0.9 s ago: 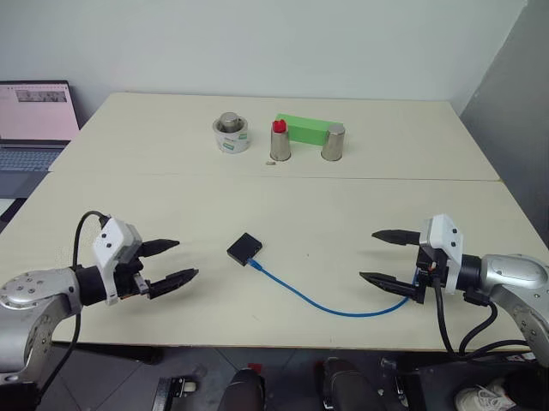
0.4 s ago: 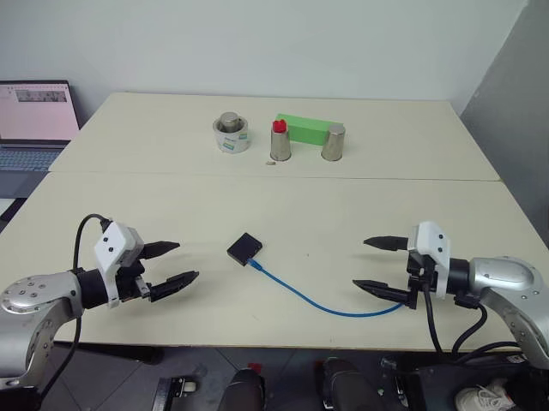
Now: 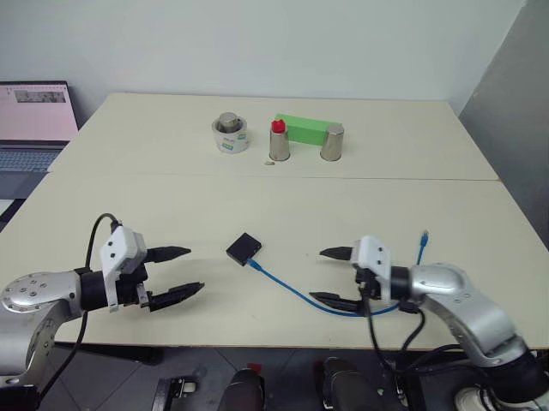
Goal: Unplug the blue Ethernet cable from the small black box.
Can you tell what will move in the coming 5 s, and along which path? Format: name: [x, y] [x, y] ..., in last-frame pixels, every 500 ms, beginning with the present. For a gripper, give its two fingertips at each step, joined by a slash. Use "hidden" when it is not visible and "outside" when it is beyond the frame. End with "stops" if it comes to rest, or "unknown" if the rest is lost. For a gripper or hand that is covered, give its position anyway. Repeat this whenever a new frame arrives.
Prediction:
small black box: [244, 249] [244, 249] [246, 249] [295, 261] [298, 259] [296, 255] [285, 241] [275, 245] [271, 248] [267, 255] [272, 254]
blue Ethernet cable: [350, 300] [350, 300] [357, 293] [402, 281] [407, 280] [406, 277] [399, 264] [392, 260] [389, 260] [385, 263] [388, 265]
left gripper: [191, 250]/[205, 283] [196, 246]/[206, 282] [206, 244]/[215, 280] [218, 251]/[226, 286] [223, 253]/[232, 286] [229, 252]/[240, 280] [248, 252]/[257, 267] [270, 247]/[274, 256] [275, 248]/[277, 254] [271, 253]/[271, 260] [276, 252]/[276, 260]
right gripper: [319, 253]/[309, 293] [283, 261]/[272, 293] [287, 270]/[284, 278] [341, 271]/[340, 278] [330, 262]/[325, 283] [311, 258]/[309, 267] [303, 242]/[304, 248] [293, 244]/[295, 251] [292, 245]/[293, 255] [298, 245]/[297, 269] [298, 247]/[294, 273]

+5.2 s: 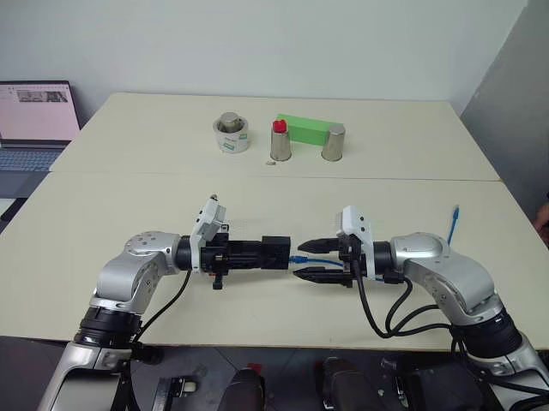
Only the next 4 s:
small black box: [275, 253] [276, 254] [273, 260] [268, 267] [264, 262] [244, 234] [214, 194] stops
blue Ethernet cable: [391, 266] [391, 268] [397, 271] [406, 274] [417, 254] [422, 252] stops
left gripper: [280, 251]/[280, 259] [280, 252]/[280, 259] [277, 258]/[276, 266] [272, 264]/[270, 273] [267, 259]/[266, 268] [245, 230]/[249, 238] [211, 190]/[223, 197] [202, 203]/[225, 213] [190, 221]/[212, 236]
right gripper: [297, 248]/[292, 272] [293, 255]/[290, 271] [302, 261]/[300, 272] [316, 267]/[314, 276] [345, 202]/[343, 208] [338, 197]/[325, 217] [300, 203]/[287, 236] [306, 205]/[293, 236] [342, 205]/[327, 232]

